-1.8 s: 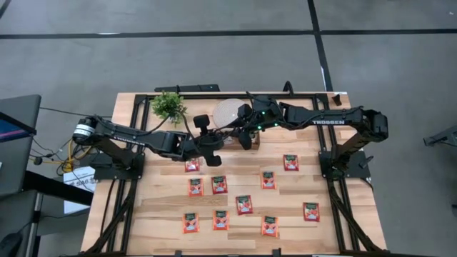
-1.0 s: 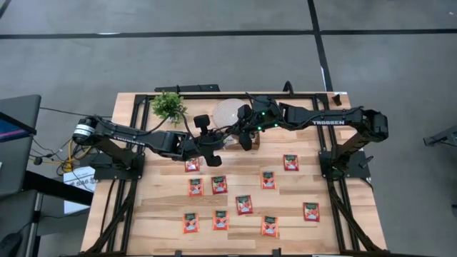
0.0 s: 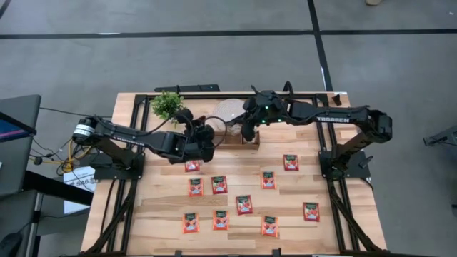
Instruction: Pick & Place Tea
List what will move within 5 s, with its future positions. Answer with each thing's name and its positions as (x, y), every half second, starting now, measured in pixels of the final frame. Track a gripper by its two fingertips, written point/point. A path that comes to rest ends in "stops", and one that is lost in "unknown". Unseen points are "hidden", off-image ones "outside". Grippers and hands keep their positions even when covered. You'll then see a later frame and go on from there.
beige tea packet: (234, 128) (245, 125) (248, 128) (249, 133) stops
robot's left gripper: (204, 116)/(204, 116) (179, 123)/(179, 123) (168, 131)/(168, 131) (160, 126)/(160, 126) stops
robot's right gripper: (234, 121)/(234, 121) (243, 115)/(243, 115) (256, 116)/(256, 116) (255, 125)/(255, 125) (250, 129)/(250, 129) (252, 128)/(252, 128) (252, 128)/(252, 128) (251, 129)/(252, 127) (250, 128)/(252, 126) (248, 124)/(250, 123) (250, 129)/(251, 128)

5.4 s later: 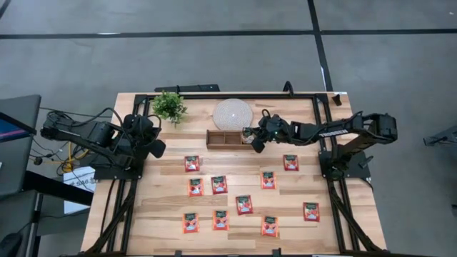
robot's right gripper: (252, 132)/(253, 130) (249, 129)/(250, 128) (251, 131)/(251, 130) (252, 132)/(253, 132) (255, 133)/(255, 133) (247, 140)/(247, 139) (244, 142)/(244, 141) (237, 139)/(237, 139) (239, 134)/(239, 134) (240, 133)/(240, 132) (241, 129)/(241, 128)

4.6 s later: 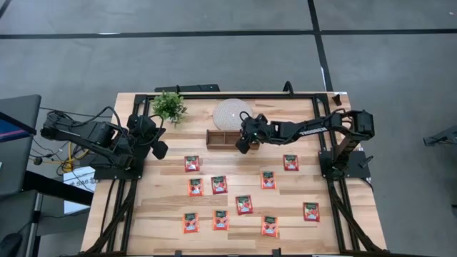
robot's left gripper: (166, 129)/(166, 129) (166, 129)/(166, 129) (166, 129)/(166, 129) (169, 132)/(169, 132) (176, 146)/(176, 146) (179, 151)/(179, 151) (180, 151)/(180, 151) (180, 151)/(180, 151) (179, 152)/(179, 152) (184, 146)/(184, 146) (190, 147)/(190, 147)
robot's right gripper: (239, 131)/(240, 131) (241, 127)/(242, 127) (245, 124)/(246, 124) (266, 133)/(266, 133) (287, 143)/(287, 142) (300, 155)/(300, 155) (299, 158)/(299, 157) (293, 155)/(293, 155) (290, 153)/(290, 153) stops

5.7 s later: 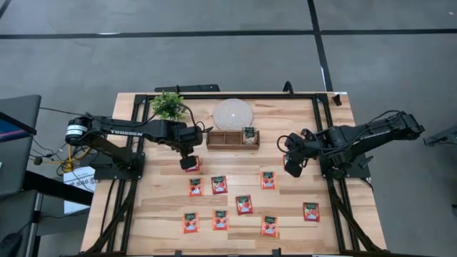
robot's left gripper: (192, 149)/(192, 149) (192, 150)/(193, 151) (187, 151)/(187, 156) (191, 153)/(192, 157) (190, 160)/(191, 163) (190, 163)/(190, 163) (189, 159)/(189, 159) (190, 160)/(190, 163) (190, 160)/(190, 164) (189, 160)/(189, 162) (185, 156)/(185, 156)

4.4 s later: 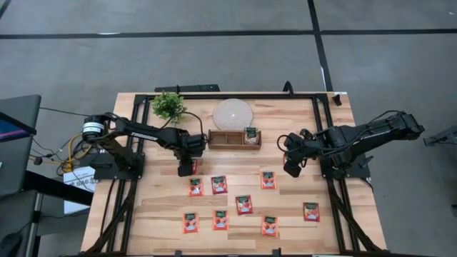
red tea packet: (189, 166) (190, 159) (196, 150) (217, 138) (225, 135) (230, 134) (231, 133) (233, 133) (234, 133) (236, 130) (234, 128)
robot's left gripper: (189, 160)/(189, 163) (185, 158)/(185, 158) (195, 145)/(195, 145) (216, 132)/(216, 132) (225, 128)/(225, 128) (229, 128)/(229, 128) (230, 128)/(230, 128) (230, 128)/(230, 128) (229, 127)/(230, 129) (226, 122)/(229, 129) (208, 120)/(211, 126)
robot's right gripper: (284, 155)/(285, 155) (284, 155)/(285, 155) (263, 157)/(264, 156) (236, 146)/(237, 141) (233, 134)/(235, 128) (232, 129)/(234, 123) (233, 126)/(234, 123) (233, 125)/(233, 125) (234, 124)/(234, 124) (234, 123)/(234, 123) (234, 119)/(234, 119)

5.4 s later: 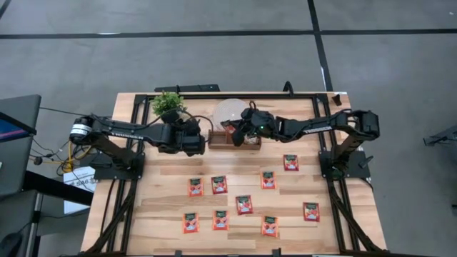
robot's left gripper: (186, 123)/(190, 129) (171, 129)/(175, 133) (178, 128)/(183, 133) (179, 128)/(184, 133) (180, 128)/(184, 133) stops
robot's right gripper: (229, 123)/(229, 123) (240, 119)/(240, 119) (240, 122)/(240, 122) (237, 126)/(237, 126) (236, 125)/(236, 125) (236, 124)/(236, 124) (233, 126)/(233, 126) (233, 125)/(233, 125) (233, 126)/(234, 125) (232, 126)/(234, 125) (231, 130)/(232, 128)

